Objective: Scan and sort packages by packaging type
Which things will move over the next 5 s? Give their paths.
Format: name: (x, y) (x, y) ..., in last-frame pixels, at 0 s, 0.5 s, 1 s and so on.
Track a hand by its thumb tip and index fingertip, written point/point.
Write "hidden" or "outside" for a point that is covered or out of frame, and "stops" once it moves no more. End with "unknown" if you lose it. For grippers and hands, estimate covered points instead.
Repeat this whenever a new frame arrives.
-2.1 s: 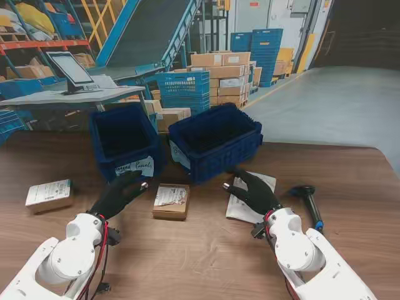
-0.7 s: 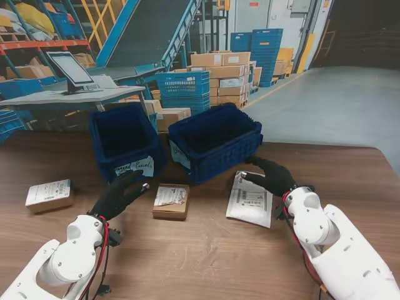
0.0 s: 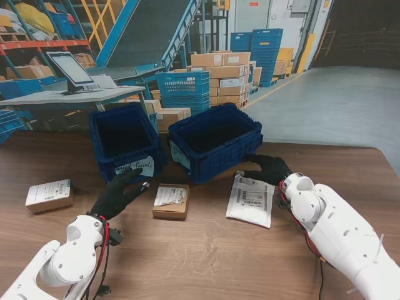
white padded mailer: (251, 199) (251, 199) (251, 200) (250, 201) (250, 201) (250, 201) (250, 204) (248, 207) (244, 207) (242, 206) (244, 199)
left robot hand: (147, 185)/(142, 169) (149, 185)/(143, 168) (149, 185)/(144, 167) (149, 186)/(144, 167) (148, 186)/(144, 168) (149, 187)/(144, 169) (149, 188)/(145, 169) (150, 189)/(146, 170) (152, 190)/(147, 171) (153, 191)/(149, 171) (154, 191)/(151, 172)
right robot hand: (240, 173)/(243, 158) (241, 180)/(241, 167) (242, 184)/(241, 172) (243, 184)/(242, 171) (245, 182)/(245, 168) (249, 186)/(249, 172) (250, 189)/(249, 174) (250, 190)/(249, 176) (249, 188)/(248, 175) (249, 185)/(248, 173) (252, 179)/(252, 166)

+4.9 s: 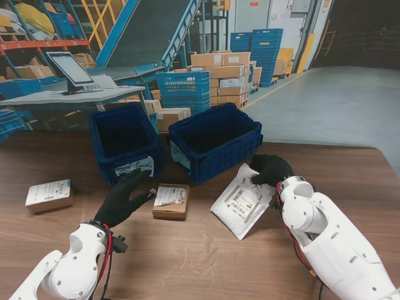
white padded mailer: (244, 200) (244, 197) (241, 201) (234, 222) (219, 237) (206, 241) (197, 241) (192, 241) (188, 241) (182, 250) (182, 250)
right robot hand: (252, 180)/(251, 167) (253, 176)/(254, 163) (251, 180)/(250, 165) (244, 200)/(246, 184) (230, 213)/(233, 197) (217, 217)/(219, 202) (209, 217)/(212, 203) (204, 217)/(207, 204) (202, 217)/(204, 204) (199, 218)/(202, 207) (204, 213)/(208, 204)

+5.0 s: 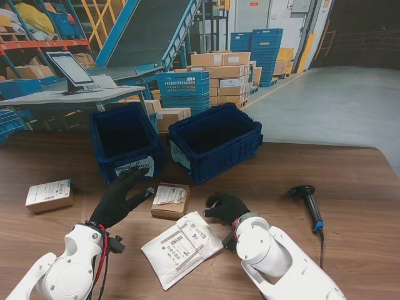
black and blue barcode scanner: (309, 205) (309, 205) (309, 205) (309, 205) (309, 205) (309, 205) (309, 205) (310, 205) (305, 202) (295, 197) (284, 187)
left robot hand: (152, 191)/(149, 169) (154, 192)/(150, 170) (159, 195)/(156, 174) (169, 201)/(168, 179) (182, 208)/(182, 185) (181, 205)/(181, 184) (179, 204)/(179, 183) (176, 203)/(175, 182) (171, 202)/(170, 182) (166, 200)/(164, 181) (164, 195)/(163, 176)
right robot hand: (204, 213)/(208, 204) (224, 197)/(231, 188) (252, 194)/(262, 184) (280, 199)/(294, 189) (306, 205)/(324, 194) (307, 206)/(323, 196) (306, 206)/(319, 195) (303, 207)/(313, 196) (297, 204)/(299, 192) (289, 201)/(285, 189) (279, 193)/(274, 179)

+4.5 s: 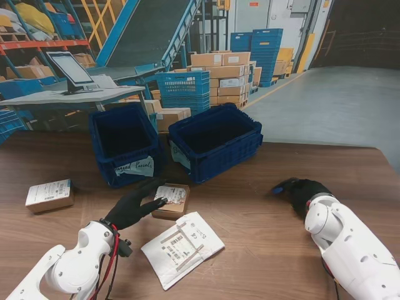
black and blue barcode scanner: (295, 197) (283, 186) (271, 176) (258, 174) (245, 186) (226, 205) (218, 214) (211, 216) (209, 221) (206, 223) (201, 231)
left robot hand: (166, 200)/(164, 181) (164, 195)/(163, 176) (163, 190)/(162, 171) (162, 186)/(162, 167) stops
right robot hand: (289, 201)/(285, 189) (279, 193)/(274, 178) (268, 184)/(262, 168) (256, 182)/(251, 166) (245, 195)/(239, 179) (227, 214)/(223, 200) (222, 223)/(217, 210) (212, 226)/(209, 213) (212, 230)/(206, 218) (210, 233)/(204, 220) (206, 240)/(200, 227)

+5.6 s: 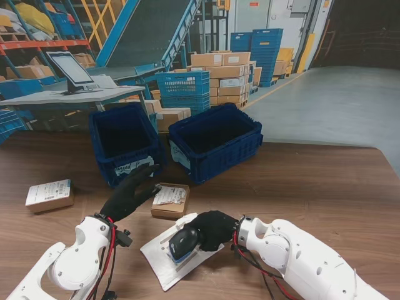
black and blue barcode scanner: (197, 238) (197, 238) (203, 232) (214, 224) (228, 216) (244, 207) (251, 205) (252, 205) (253, 204) (254, 202) (254, 201)
left robot hand: (159, 186)/(159, 166) (159, 186)/(159, 166) (162, 190)/(161, 169) (167, 197)/(164, 176) (177, 208)/(177, 186) (191, 225)/(195, 202) (200, 232)/(208, 207) (201, 238)/(213, 214) (198, 243)/(213, 220) (197, 243)/(213, 223) (196, 240)/(213, 225)
right robot hand: (201, 247)/(196, 235) (201, 247)/(196, 234) (206, 241)/(202, 228) (215, 232)/(212, 218) (227, 223)/(225, 209) (241, 215)/(240, 200) (246, 215)/(246, 199) (247, 216)/(246, 200) (248, 214)/(247, 198) stops

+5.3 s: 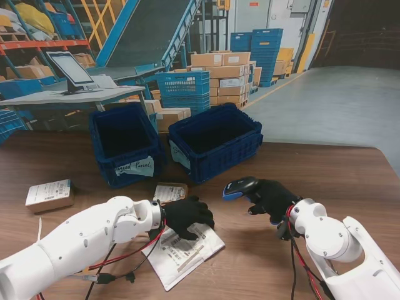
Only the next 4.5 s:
white padded mailer: (182, 251) (180, 253) (179, 251) (181, 240) (182, 228) (176, 212) (157, 182) (134, 147) (120, 122) (115, 106)
black and blue barcode scanner: (255, 200) (255, 200) (253, 204) (253, 205) (252, 206) (251, 207) (249, 206) (247, 205) stops
left robot hand: (196, 238)/(212, 226) (195, 237)/(209, 226) (193, 231)/(207, 221) (190, 218)/(202, 208) (186, 207)/(196, 195) (176, 191)/(188, 179) (153, 163)/(161, 149) (126, 129)/(132, 113) (110, 105)/(110, 90) (104, 92)/(101, 78)
right robot hand: (249, 211)/(249, 195) (250, 211)/(249, 195) (248, 214)/(248, 198) (247, 216)/(246, 200) (246, 217)/(246, 201) (245, 217)/(245, 202) (243, 216)/(243, 201) (241, 215)/(240, 199) stops

